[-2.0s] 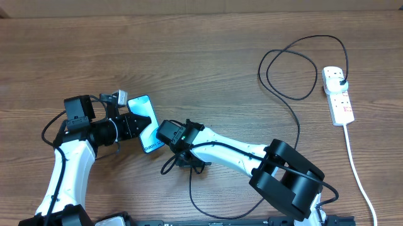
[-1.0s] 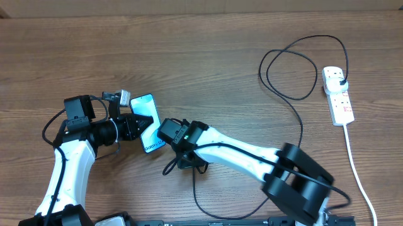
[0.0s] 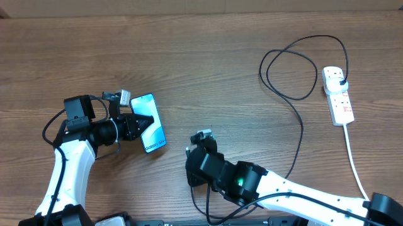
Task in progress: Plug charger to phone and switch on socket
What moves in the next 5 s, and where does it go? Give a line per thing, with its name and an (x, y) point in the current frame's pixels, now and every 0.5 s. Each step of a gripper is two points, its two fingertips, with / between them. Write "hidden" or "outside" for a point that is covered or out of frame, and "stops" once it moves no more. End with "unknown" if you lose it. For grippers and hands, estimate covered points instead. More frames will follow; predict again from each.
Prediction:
Galaxy smartphone: (149, 123) (149, 123) (150, 123) (154, 122) (156, 122) (156, 119) (156, 119) (156, 120) (156, 122) (157, 124) (157, 125)
robot's left gripper: (152, 119)/(152, 119) (153, 119)/(153, 119) (153, 119)/(153, 119) (158, 118)/(158, 118) (161, 118)/(161, 118) (159, 114)/(160, 114) (159, 114)/(159, 114) (159, 115)/(159, 115) (159, 117)/(159, 117) (160, 120)/(160, 120) (160, 120)/(160, 120)
robot's right gripper: (191, 162)/(191, 162) (182, 168)/(182, 168) (181, 168)/(181, 168) (169, 171)/(169, 171) (165, 172)/(165, 172) (172, 169)/(172, 169) (175, 173)/(175, 173) stops

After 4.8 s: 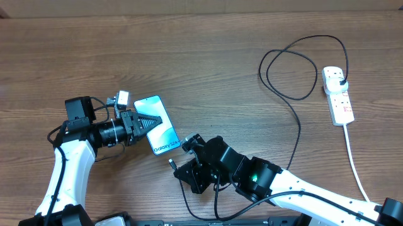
Galaxy smartphone: (157, 125) (157, 125) (157, 125) (157, 125) (157, 122) (156, 117) stops
robot's left gripper: (160, 120)/(160, 120) (160, 120)/(160, 120) (160, 120)/(160, 120) (160, 120)/(160, 120) (161, 116)/(161, 116) (160, 111)/(160, 111) stops
robot's right gripper: (177, 173)/(177, 173) (178, 171)/(178, 171) (179, 171)/(179, 171) (175, 169)/(175, 169) (170, 165)/(170, 165) (172, 161)/(172, 161) (171, 163)/(171, 163) (174, 158)/(174, 158) (173, 159)/(173, 159) (174, 157)/(174, 157) (173, 154)/(173, 154)

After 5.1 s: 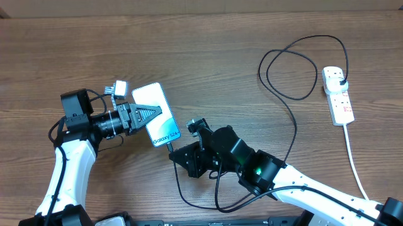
Galaxy smartphone: (156, 115) (156, 115) (160, 114) (160, 115) (160, 114) (167, 121) (169, 124) (171, 125) (172, 124) (173, 124) (198, 121)
robot's left gripper: (160, 111)/(160, 110) (161, 111)/(161, 111) (165, 111)/(165, 111) (165, 112)/(165, 112) (165, 111)/(165, 111) (172, 118)/(172, 118) (175, 121)/(175, 121) (175, 120)/(175, 120) (177, 121)/(177, 121) (176, 120)/(177, 118) (167, 118)/(178, 113)
robot's right gripper: (172, 154)/(172, 154) (171, 153)/(171, 153) (171, 154)/(171, 154) (172, 154)/(172, 154) (171, 154)/(171, 154) (179, 137)/(187, 132) (183, 141)/(190, 136) (179, 146)/(184, 142) (177, 144)/(179, 142) (178, 142)/(178, 142) (202, 135)/(202, 135)

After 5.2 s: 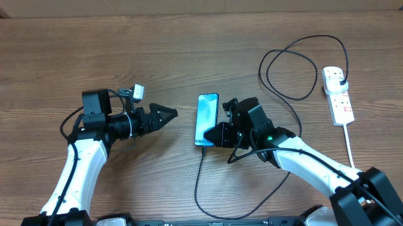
Galaxy smartphone: (207, 120) (209, 122) (207, 124) (202, 125) (198, 125) (198, 125) (198, 125) (197, 125) (196, 124) stops
robot's left gripper: (161, 119)/(175, 113) (137, 119)/(159, 110) (134, 120)/(156, 109) stops
robot's right gripper: (207, 136)/(207, 136) (210, 136)/(210, 136) (206, 137)/(208, 137) (204, 136)/(208, 137) (209, 131)/(214, 131) (221, 121)/(221, 121) (221, 119)/(221, 119) (214, 120)/(214, 120) (212, 118)/(212, 118) (212, 116)/(212, 116) (208, 116)/(208, 116)

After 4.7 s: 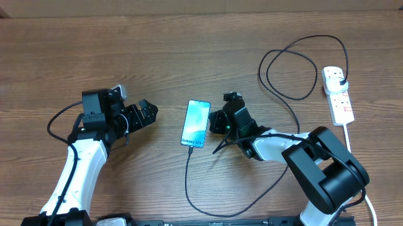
robot's right gripper: (212, 116)/(212, 116) (207, 116)/(207, 116) (221, 108)/(232, 111) (273, 78)/(303, 90) (339, 75)/(366, 96) (357, 88)/(380, 111) (352, 92)/(373, 114) (349, 95)/(369, 117) (347, 95)/(366, 117) (344, 96)/(363, 118) (339, 99)/(358, 120)

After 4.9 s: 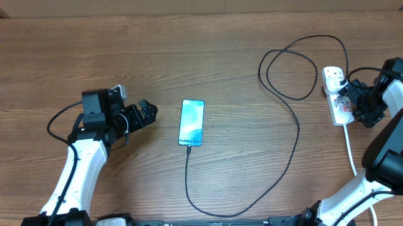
robot's left gripper: (133, 120)/(156, 109) (133, 120)/(156, 109) (133, 120)/(156, 109) (133, 120)/(156, 109) (133, 120)/(156, 109) (133, 120)/(156, 109) (133, 120)/(156, 109) (133, 120)/(156, 109) (133, 120)/(156, 109) (130, 115)/(154, 105) (127, 114)/(151, 105)

